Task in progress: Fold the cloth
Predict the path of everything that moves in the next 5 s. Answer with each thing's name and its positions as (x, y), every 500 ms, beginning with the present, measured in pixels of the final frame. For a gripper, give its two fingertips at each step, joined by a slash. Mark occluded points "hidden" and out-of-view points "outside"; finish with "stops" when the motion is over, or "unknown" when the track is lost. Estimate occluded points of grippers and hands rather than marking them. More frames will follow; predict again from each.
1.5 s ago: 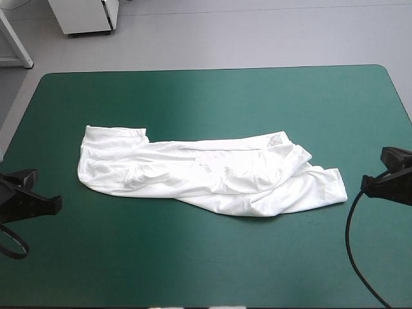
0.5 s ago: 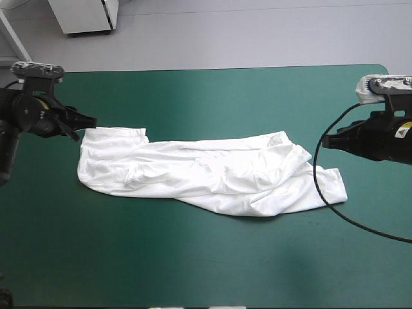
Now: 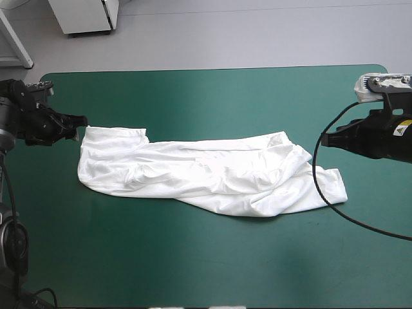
white T-shirt: (214, 173) (214, 173) (214, 173) (214, 173) (214, 173) (214, 173) (214, 173) (208, 168) (204, 152) (203, 130) (207, 155)
left gripper: (67, 136)/(77, 137) (75, 144)/(82, 145) (83, 152)/(88, 153) (87, 156)/(91, 156) (87, 156)/(91, 156) (87, 156)/(91, 156) (87, 156)/(91, 156) (78, 137)/(82, 137) outside outside outside
right gripper: (353, 127)/(359, 127) (353, 130)/(359, 130) (352, 132)/(359, 132) (354, 145)/(365, 146) (332, 152)/(355, 154) (335, 186)/(356, 191) (334, 193)/(342, 195) (339, 168)/(344, 168) outside outside outside

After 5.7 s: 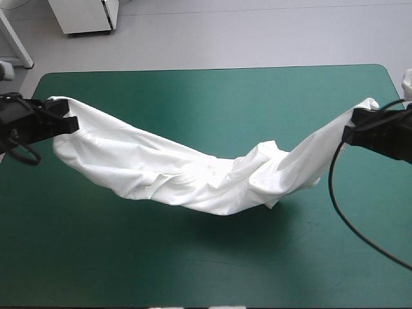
white T-shirt: (207, 166) (218, 154) (221, 153) stops
left gripper: (61, 104)/(65, 105) (105, 105)/(109, 105) (122, 111)/(125, 111) (115, 117)/(122, 117) (105, 122)/(115, 123) (104, 128)/(116, 130) (110, 134)/(120, 136) (113, 136)/(117, 136) stops
right gripper: (355, 115)/(359, 114) (328, 101)/(332, 101) (314, 101)/(319, 102) (313, 105)/(323, 107) (314, 109)/(332, 112) (314, 109)/(334, 113) (311, 107)/(331, 112) (298, 120)/(318, 122) (268, 167)/(288, 165) (260, 197)/(280, 192) (260, 202)/(276, 198)

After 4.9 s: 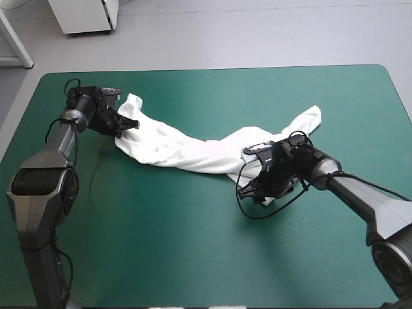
white T-shirt: (221, 151) (221, 151) (220, 151) (212, 157) (203, 163) (198, 170) (202, 180) (203, 185) stops
left gripper: (116, 135)/(120, 136) (116, 135)/(120, 136) (115, 129)/(118, 130) outside outside outside (114, 74)/(118, 74) (124, 87)/(128, 87) (124, 89)/(130, 88) (108, 79)/(118, 77) (81, 92)/(92, 89)
right gripper: (259, 202)/(278, 197) (264, 202)/(269, 201) (266, 198)/(271, 197) (306, 127)/(311, 127) (346, 57)/(352, 56) (365, 20)/(371, 19) (314, 89)/(319, 89) (293, 119)/(298, 120) (292, 119)/(303, 120) (296, 112)/(317, 113) (311, 104)/(334, 107)

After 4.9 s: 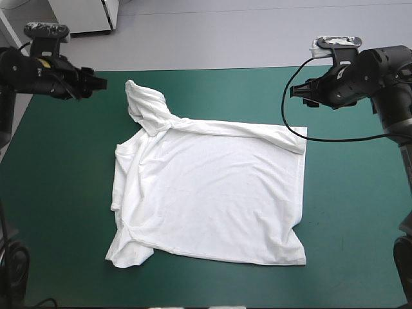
white T-shirt: (203, 186) (203, 186) (203, 186) (203, 186) (203, 186) (203, 186) (199, 179) (182, 165) (159, 154) (155, 153) (153, 153)
left gripper: (79, 77)/(91, 73) (85, 136)/(94, 134) (97, 152)/(109, 154) (105, 173)/(119, 176) (112, 190)/(126, 191) (115, 191)/(119, 191) (78, 163)/(82, 163) (58, 125)/(62, 125) (46, 108)/(50, 108) (51, 111)/(65, 110) (59, 102)/(79, 101)
right gripper: (310, 105)/(333, 108) (313, 103)/(337, 106) (316, 103)/(340, 106) (317, 103)/(341, 106) (317, 103)/(341, 106) (320, 104)/(338, 106) (318, 104)/(335, 106) (307, 104)/(324, 107) stops

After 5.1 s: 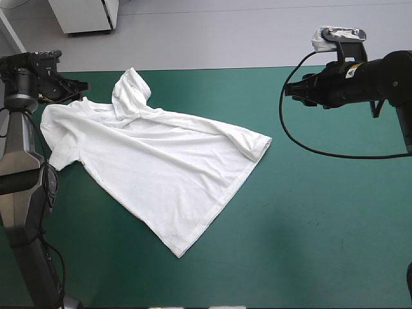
left gripper: (60, 100)/(80, 98) (95, 104)/(113, 105) (123, 158)/(143, 160) (152, 211)/(173, 215) (165, 245)/(183, 249) (171, 247)/(184, 249) (176, 249)/(184, 250) (180, 250)/(184, 251) (180, 250)/(184, 251) (180, 250)/(184, 251) (176, 246)/(180, 247)
right gripper: (308, 104)/(326, 108) (312, 104)/(330, 108) (313, 104)/(331, 108) (312, 104)/(329, 107) (311, 104)/(327, 107) (306, 105)/(325, 108) (301, 106)/(322, 109) (294, 111)/(316, 113) (282, 125)/(297, 127) (270, 140)/(278, 141) (261, 145)/(266, 146)

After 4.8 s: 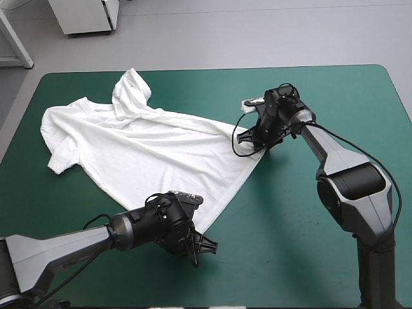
white T-shirt: (154, 154) (153, 153) (157, 132) (171, 106) (227, 106) (211, 132) (203, 157) (202, 173) (202, 177) stops
left gripper: (180, 250)/(184, 251) (172, 242)/(176, 244) (132, 177)/(136, 178) (72, 63)/(77, 63) outside (127, 2)/(133, 3) (141, 40)/(145, 40) (155, 80)/(159, 81) (146, 81)/(155, 80) (129, 87)/(141, 86) (98, 122)/(111, 121)
right gripper: (263, 147)/(268, 148) (260, 143)/(264, 144) (267, 104)/(272, 105) (295, 35)/(301, 36) outside (300, 8)/(305, 8) (291, 44)/(296, 45) (282, 84)/(286, 84) (281, 85)/(295, 87) (290, 84)/(311, 87) (304, 111)/(327, 115)

